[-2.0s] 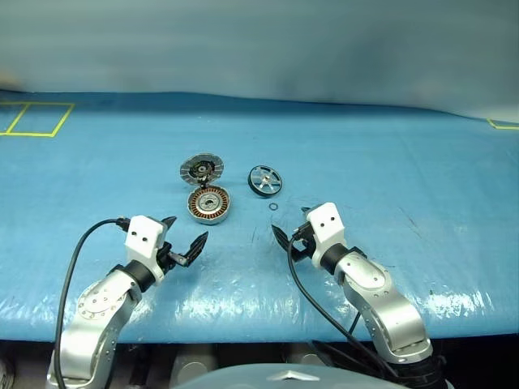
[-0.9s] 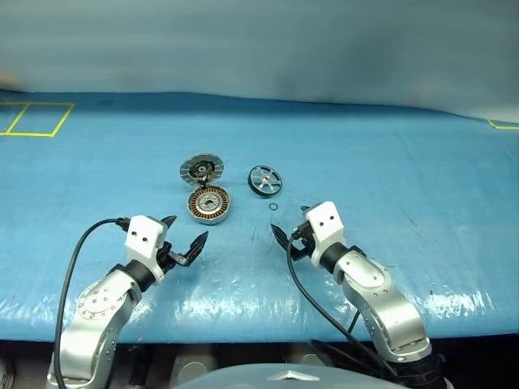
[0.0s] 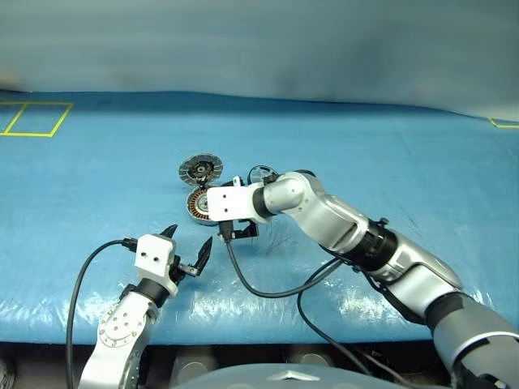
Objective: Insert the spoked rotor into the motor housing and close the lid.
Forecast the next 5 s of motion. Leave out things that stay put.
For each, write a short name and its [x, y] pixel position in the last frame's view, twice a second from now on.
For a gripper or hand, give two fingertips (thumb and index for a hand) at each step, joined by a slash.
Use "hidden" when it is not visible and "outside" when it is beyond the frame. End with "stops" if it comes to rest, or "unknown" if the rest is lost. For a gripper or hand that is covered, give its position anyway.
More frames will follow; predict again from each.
motor housing with copper coils: [208, 205] [208, 205] [211, 206] [223, 213] [233, 224] [241, 230] stops
round silver motor lid: [201, 169] [201, 169] [205, 170] [220, 175] [235, 186] [245, 191] stops
small black ring washer: hidden hidden hidden hidden hidden hidden [273, 207] [270, 208] [272, 212] [274, 215] [251, 221]
left gripper: [178, 224]/[212, 236] [182, 241]/[217, 256] [178, 235]/[216, 247] [179, 233]/[215, 246] [180, 230]/[215, 244] [182, 228]/[217, 243] [185, 224]/[218, 241] stops
right gripper: [217, 235]/[221, 186] [204, 232]/[204, 186] [210, 227]/[211, 189] [222, 234]/[223, 196] [231, 253]/[234, 206] [229, 243]/[240, 197] [259, 214]/[284, 199] [260, 210]/[274, 202] [264, 214]/[275, 206] [268, 217]/[276, 209] [247, 223]/[253, 215]

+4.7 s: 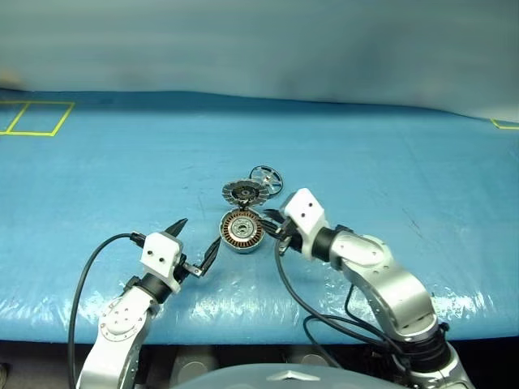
small black ring washer: [261, 216] [245, 224] [238, 227] [238, 226] [241, 225] [242, 228] [241, 228] [241, 227] [241, 226] hidden hidden
right gripper: [257, 220]/[264, 211] [240, 226]/[247, 218] [233, 228]/[239, 221] [233, 226]/[239, 220] [237, 226]/[244, 219] [239, 231]/[245, 223] [239, 231]/[245, 223] [238, 230]/[244, 222] [237, 229]/[244, 222] [235, 227]/[241, 220] [233, 225]/[239, 219]

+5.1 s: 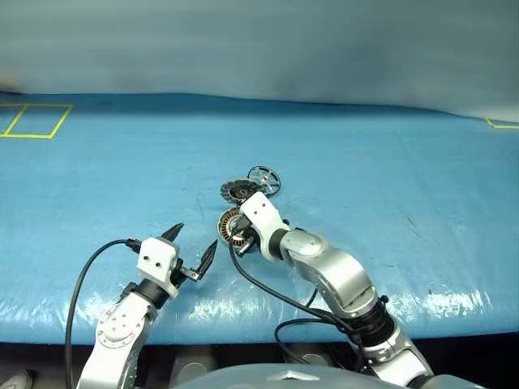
spoked metal rotor: [264, 181] [264, 181] [264, 181] [275, 187] [325, 217] [322, 235] [307, 239] stops
left gripper: [183, 223]/[217, 239] [185, 220]/[219, 237] [185, 222]/[218, 239] [184, 223]/[217, 239] [183, 221]/[217, 237] [186, 220]/[219, 238] [206, 230]/[236, 252] [217, 238]/[246, 262] stops
right gripper: [234, 229]/[240, 221] [272, 230]/[277, 224] [267, 205]/[275, 193] [264, 191]/[274, 175] [265, 190]/[277, 174] [266, 188]/[282, 173] [281, 199]/[303, 182] [292, 226]/[312, 203] [293, 242]/[307, 219] [298, 256]/[307, 229] [298, 249]/[307, 228]
human hand: outside outside outside [279, 177]/[274, 169] [335, 211]/[329, 199] [418, 286]/[412, 271] outside outside outside outside outside

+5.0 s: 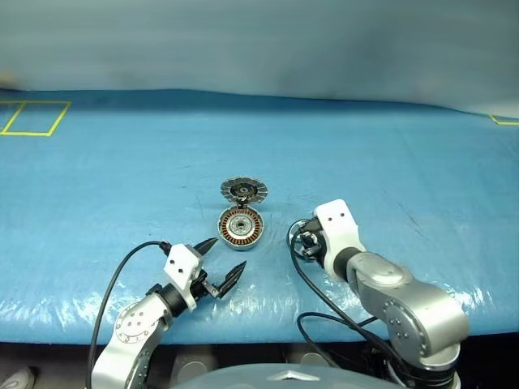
spoked metal rotor: [308, 238] [309, 240] [310, 241] [294, 239] [267, 236] [246, 225] [242, 222] [242, 225] stops
left gripper: [218, 237]/[247, 261] [216, 237]/[245, 260] [214, 237]/[244, 259] [215, 236]/[244, 259] [215, 235]/[244, 257] [212, 238]/[241, 259] [209, 241]/[239, 261] [210, 240]/[239, 260] [210, 238]/[239, 259] [207, 239]/[237, 260] [205, 239]/[234, 261]
right gripper: [298, 249]/[307, 228] [299, 248]/[307, 231] [299, 247]/[308, 234] [286, 244]/[294, 232] [263, 240]/[271, 228] [242, 230]/[249, 219] [238, 227]/[246, 215] [240, 237]/[251, 214] [236, 235]/[246, 217] [238, 231]/[246, 218] [238, 230]/[246, 217]

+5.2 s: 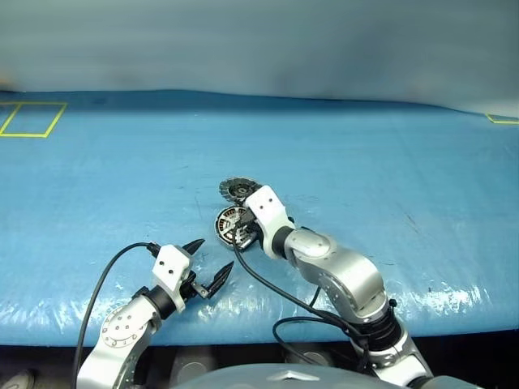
round silver motor lid: [243, 190] [243, 190] [243, 191] [244, 194] [242, 205] [240, 217] [238, 224] stops
left gripper: [205, 239]/[234, 261] [205, 236]/[235, 258] [210, 232]/[240, 254] [218, 231]/[248, 255] [218, 233]/[248, 257] [218, 234]/[248, 258] [218, 235]/[248, 259] [215, 239]/[245, 262] [212, 242]/[242, 265] [212, 242]/[241, 264] [208, 239]/[238, 260]
right gripper: [235, 229]/[243, 217] [233, 229]/[239, 221] [251, 217]/[256, 211] [253, 178]/[259, 169] [245, 196]/[253, 182] [236, 214]/[248, 195] [228, 227]/[245, 202] [226, 230]/[242, 205] stops

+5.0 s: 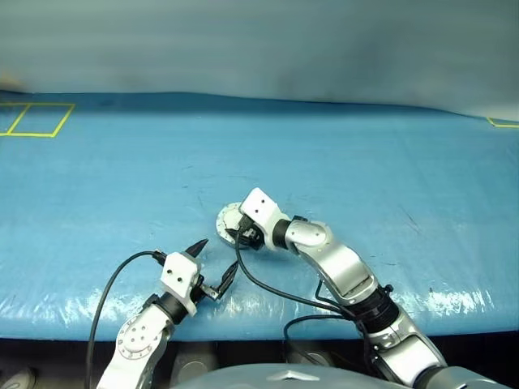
motor housing with copper coils: [239, 228] [239, 228] [239, 228] [240, 228] [242, 228] [243, 228] [244, 228] [244, 229] [239, 228] [236, 224] [241, 202]
round silver motor lid: [239, 224] [239, 224] [239, 224] [240, 224] [242, 224] [243, 225] [244, 225] [244, 225] [239, 224] [236, 220] [241, 198]
left gripper: [208, 239]/[238, 260] [178, 204]/[196, 203] [211, 207]/[217, 207] [215, 212]/[220, 212] [219, 216]/[224, 216] [222, 216]/[227, 217] [224, 216]/[228, 217] [226, 216]/[230, 217] [220, 216]/[224, 218] [215, 203]/[220, 204] [200, 181]/[203, 182]
right gripper: [225, 229]/[242, 207] [226, 229]/[243, 207] [225, 229]/[242, 207] [225, 229]/[243, 207] [226, 229]/[244, 207] [235, 227]/[249, 211] [245, 226]/[254, 217] [251, 224]/[255, 222] [251, 220]/[256, 218] [248, 220]/[253, 218] [256, 197]/[261, 196]

